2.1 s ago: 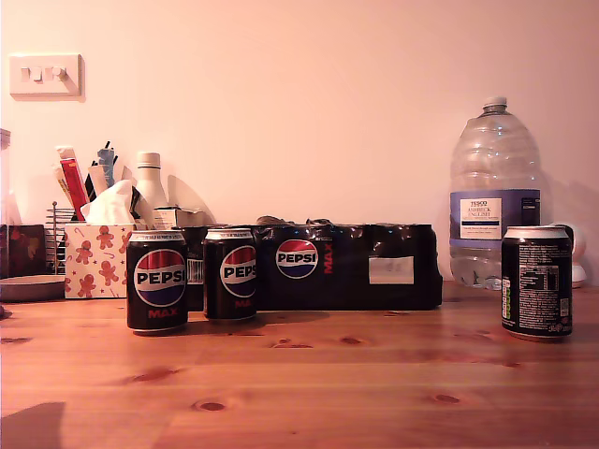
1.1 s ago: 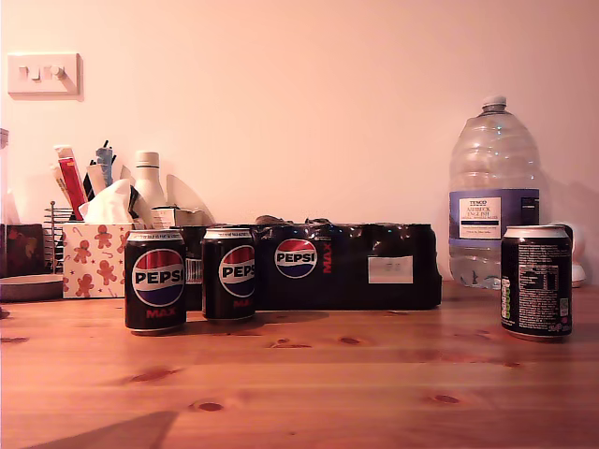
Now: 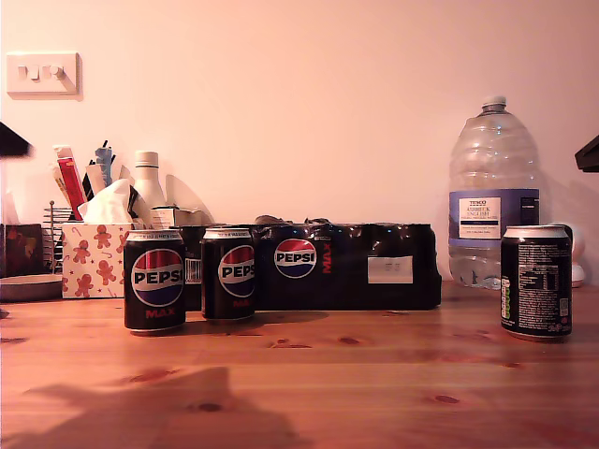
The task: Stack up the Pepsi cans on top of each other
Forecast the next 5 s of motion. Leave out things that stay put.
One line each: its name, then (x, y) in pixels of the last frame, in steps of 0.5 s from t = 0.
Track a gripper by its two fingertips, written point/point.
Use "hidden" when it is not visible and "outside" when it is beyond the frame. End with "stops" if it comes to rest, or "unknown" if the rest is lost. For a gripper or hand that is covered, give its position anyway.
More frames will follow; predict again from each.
Pepsi Max can: (156, 282) (156, 282) (156, 282) (156, 282) (159, 282) (175, 284) (198, 286) (225, 290) (240, 295) (255, 300) (276, 308)
left gripper: (31, 150)/(28, 147) (66, 181)/(63, 178) (100, 212)/(97, 210) (122, 248)/(120, 245) (148, 275)/(145, 273) (169, 285)/(166, 282) (193, 288)/(191, 285) (221, 298)/(218, 295) (235, 303)/(232, 300) (244, 315)/(241, 312) (265, 316)/(262, 313)

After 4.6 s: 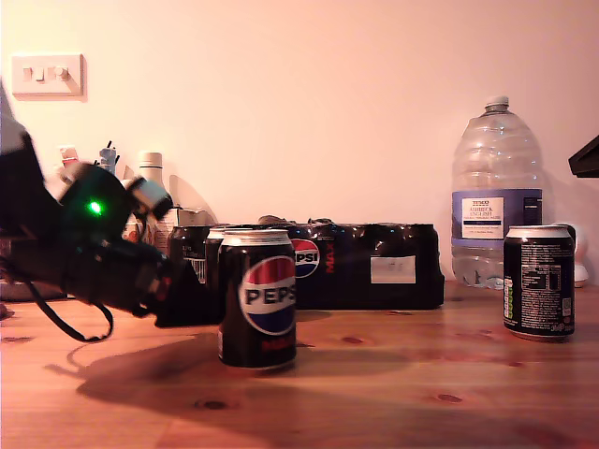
Pepsi Max can: (257, 301) (281, 310) (299, 316) stops
left gripper: (245, 318)/(242, 315) (270, 315)/(267, 312) (282, 293)/(279, 290) (241, 223)/(239, 219) (215, 255)/(213, 251) (202, 270)/(201, 266) (204, 269)/(202, 265) stops
right gripper: (569, 162)/(573, 171) (569, 162)/(573, 171) (569, 162)/(573, 171) outside outside outside outside outside outside outside (490, 272)/(564, 272)

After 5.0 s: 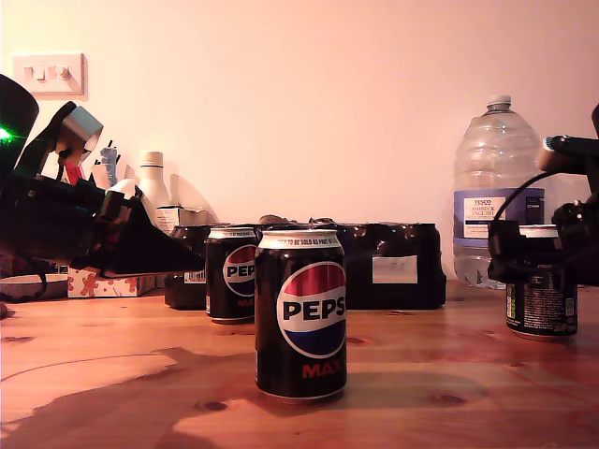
Pepsi Max can: (537, 283) (525, 283) (513, 283) (505, 283) (479, 271) (447, 220) (409, 170) (364, 134) (330, 112) (312, 110) (298, 106)
Pepsi Max can: (230, 275) (230, 275) (230, 275) (230, 275) (230, 275) (230, 275) (233, 275) (237, 276) (241, 276) stops
left gripper: (203, 267)/(202, 260) (207, 268)/(210, 261) (212, 268)/(217, 261) (221, 268)/(229, 260) (231, 261)/(240, 254) (240, 253)/(246, 248) (248, 256)/(251, 251) (258, 264)/(256, 258) (265, 272)/(259, 264) (267, 278)/(260, 269) (267, 278)/(260, 269)
right gripper: (490, 272)/(564, 272) (481, 273)/(552, 274) (473, 273)/(539, 275) (464, 272)/(530, 275) (438, 262)/(505, 267) (405, 212)/(474, 221) (365, 162)/(436, 176) (319, 126)/(393, 145) (282, 104)/(360, 128) (260, 103)/(343, 128) (246, 103)/(329, 123)

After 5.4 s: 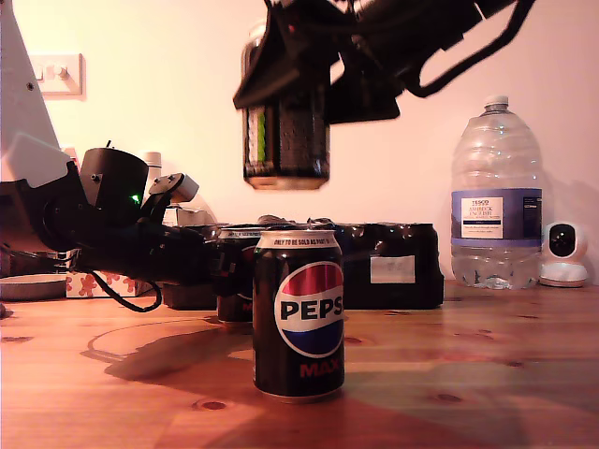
Pepsi Max can: (299, 316) (299, 316) (300, 316) (300, 315) (304, 316) (305, 316) (306, 316) (309, 316) (312, 316) stops
Pepsi Max can: (286, 103) (287, 122) (298, 141) (300, 146) (304, 146) (304, 147) (304, 147) (306, 147) (309, 147) stops
Pepsi Max can: (243, 277) (243, 277) (238, 275) (233, 268) (238, 243) (244, 239) (246, 214) stops
left gripper: (267, 278)/(260, 269) (266, 280)/(259, 271) (257, 275)/(254, 267) (255, 268)/(250, 262) (266, 242)/(258, 237) (271, 240)/(263, 235) (271, 214)/(264, 212) stops
right gripper: (234, 103)/(318, 119) (235, 119)/(318, 137) (246, 138)/(328, 153) (248, 143)/(332, 161) (252, 144)/(337, 159) (251, 146)/(337, 158) (250, 149)/(337, 157) (252, 148)/(338, 159) (254, 150)/(341, 159) (258, 151)/(346, 160) (260, 154)/(356, 165)

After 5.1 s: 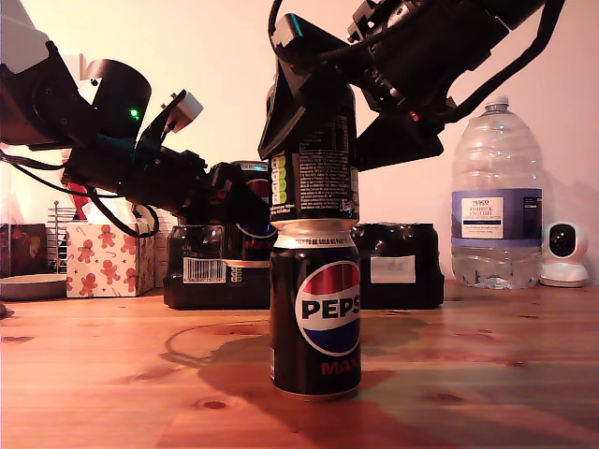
Pepsi Max can: (248, 215) (248, 214) (248, 211) (245, 165) (235, 112) (231, 79) (247, 39) (276, 19) (294, 0) (300, 0) (305, 0)
left gripper: (273, 215)/(267, 212) (274, 214)/(267, 212) (274, 212)/(267, 210) (271, 165)/(265, 165) (263, 113)/(256, 117) (258, 73)/(251, 83) (279, 21)/(266, 41) (304, 0)/(292, 19) (324, 0)/(309, 0) (330, 0)/(315, 0) (335, 0)/(320, 1)
right gripper: (260, 154)/(358, 166) (254, 102)/(350, 120) (263, 52)/(348, 77) outside outside outside outside (549, 19)/(556, 27) (550, 20)/(560, 30) stops

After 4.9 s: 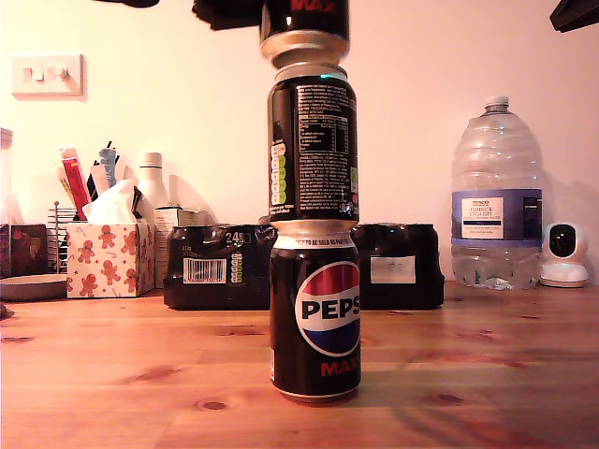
left gripper: (335, 0)/(320, 0) (336, 0)/(321, 4) (338, 0)/(323, 5) (340, 0)/(325, 4) (341, 0)/(326, 8) (340, 0)/(325, 10) (340, 0)/(325, 13) (337, 0)/(318, 20) (334, 0)/(309, 27) (334, 0)/(307, 27) outside

